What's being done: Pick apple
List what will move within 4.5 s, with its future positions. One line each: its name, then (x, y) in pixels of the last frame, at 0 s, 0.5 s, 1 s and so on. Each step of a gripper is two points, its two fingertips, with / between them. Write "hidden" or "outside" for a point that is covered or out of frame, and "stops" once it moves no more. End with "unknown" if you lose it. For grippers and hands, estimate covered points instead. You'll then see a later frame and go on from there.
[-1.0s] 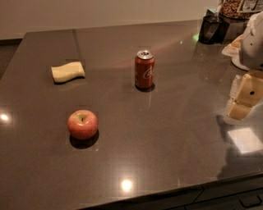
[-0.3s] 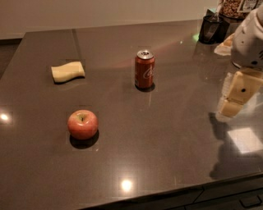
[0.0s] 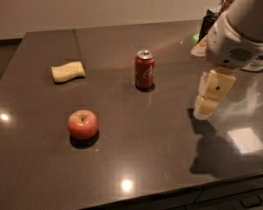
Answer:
red apple: (83, 125) (83, 125) (83, 125) (83, 125) (83, 125) (83, 125) (83, 125) (83, 123) (83, 113) (81, 101)
robot gripper: (199, 116)/(193, 52) (168, 123)/(160, 62) (139, 136)/(130, 74) (122, 146)/(111, 84) (108, 153)/(96, 95) (96, 153)/(85, 99) (86, 153)/(76, 105) (80, 141)/(74, 111) (81, 129)/(74, 101) (79, 118)/(72, 87)

